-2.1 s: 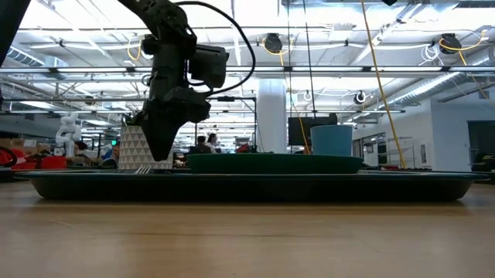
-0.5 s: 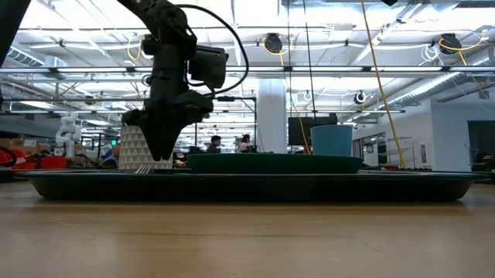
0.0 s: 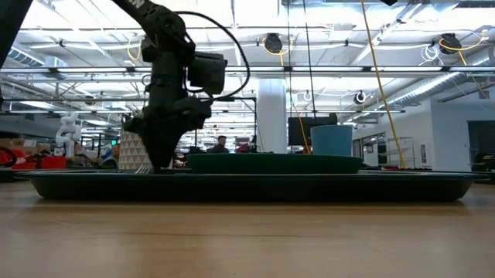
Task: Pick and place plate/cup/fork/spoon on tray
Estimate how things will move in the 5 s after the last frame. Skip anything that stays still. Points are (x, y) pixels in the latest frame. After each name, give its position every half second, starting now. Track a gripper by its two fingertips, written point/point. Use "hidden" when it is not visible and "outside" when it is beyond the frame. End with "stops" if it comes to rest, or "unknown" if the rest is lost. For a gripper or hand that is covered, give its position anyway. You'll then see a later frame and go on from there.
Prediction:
robot's left gripper: (158, 168)/(165, 167) (156, 173)/(163, 172) (158, 173)/(165, 172) (166, 173)/(173, 172) (166, 173)/(173, 172) (171, 173)/(177, 172) (170, 173)/(176, 172) (173, 153)/(179, 151) (198, 110)/(205, 105) (244, 43)/(250, 34) outside
robot's right gripper: outside outside outside/(339, 2) outside/(339, 2) outside/(339, 2) outside/(339, 2) outside/(339, 2) outside/(339, 2) outside/(334, 10) (345, 42)/(354, 51) (362, 63)/(373, 71)

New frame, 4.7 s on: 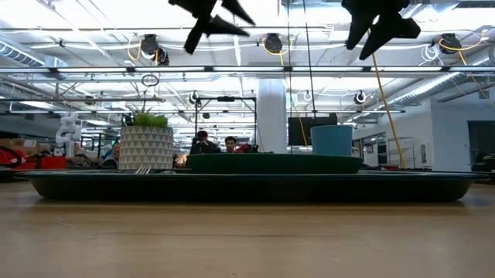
robot's left gripper: (249, 35)/(254, 25) outside outside outside outside outside outside outside outside stops
robot's right gripper: (349, 48)/(359, 57) (381, 72)/(393, 81) (376, 78)/(389, 94) (364, 95)/(380, 108) (344, 99)/(361, 112) outside outside (263, 14)/(270, 25) (343, 113)/(364, 122) (347, 126)/(370, 133) (342, 146)/(364, 153)

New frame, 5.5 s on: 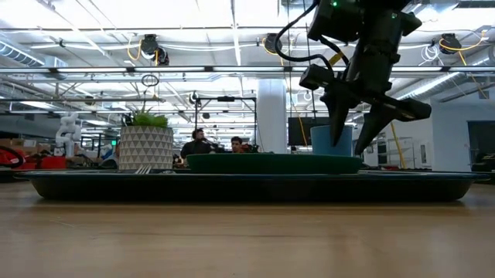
robot's right gripper: (336, 144)/(357, 151) (343, 148)/(364, 155) (342, 152)/(363, 159) (331, 146)/(352, 155) (343, 147)/(365, 156) (350, 153)/(374, 163) (319, 110)/(339, 130) (242, 26)/(251, 48) (232, 13)/(232, 14) outside (254, 69)/(254, 69)

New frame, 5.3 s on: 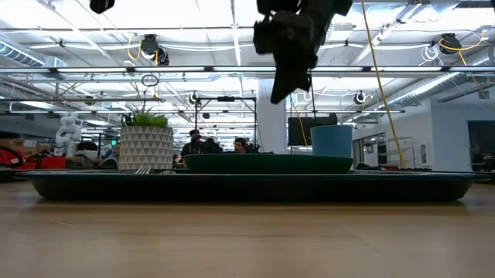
robot's right gripper: (274, 101)/(274, 101) (276, 143)/(276, 143) (266, 158)/(266, 158) (268, 158)/(268, 158) (277, 165)/(277, 165) (288, 169)/(288, 169) (296, 170)/(296, 170) (295, 168)/(295, 168) (285, 164)/(285, 164) (263, 141)/(263, 141) (244, 64)/(244, 64)

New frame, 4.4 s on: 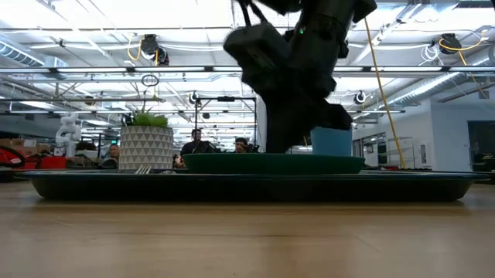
robot's left gripper: outside outside outside outside outside outside outside outside (120, 10)/(120, 9) (116, 11)/(116, 10) (115, 8)/(115, 8)
robot's right gripper: (275, 157)/(275, 157) (243, 87)/(243, 87) outside outside outside outside outside outside (397, 10)/(397, 10) (396, 38)/(396, 38) (397, 62)/(397, 62)

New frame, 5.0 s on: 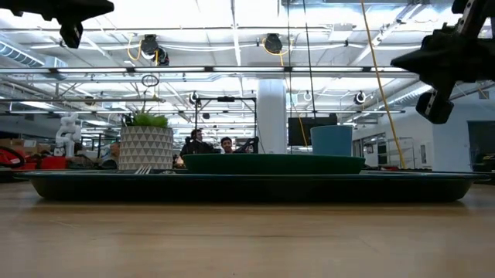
robot's left gripper: (115, 8)/(115, 8) outside outside outside outside (118, 21)/(118, 21) (122, 43)/(122, 42) (123, 53)/(123, 52) (123, 53)/(123, 52) (116, 44)/(116, 44) (116, 44)/(116, 43)
robot's right gripper: (397, 62)/(397, 62) (395, 36)/(395, 36) (395, 37)/(395, 37) (395, 37)/(395, 37) (395, 37)/(395, 37) (396, 54)/(396, 54) (396, 59)/(396, 59) (396, 59)/(396, 59) (396, 64)/(396, 64) (398, 74)/(398, 74) (396, 78)/(396, 78)

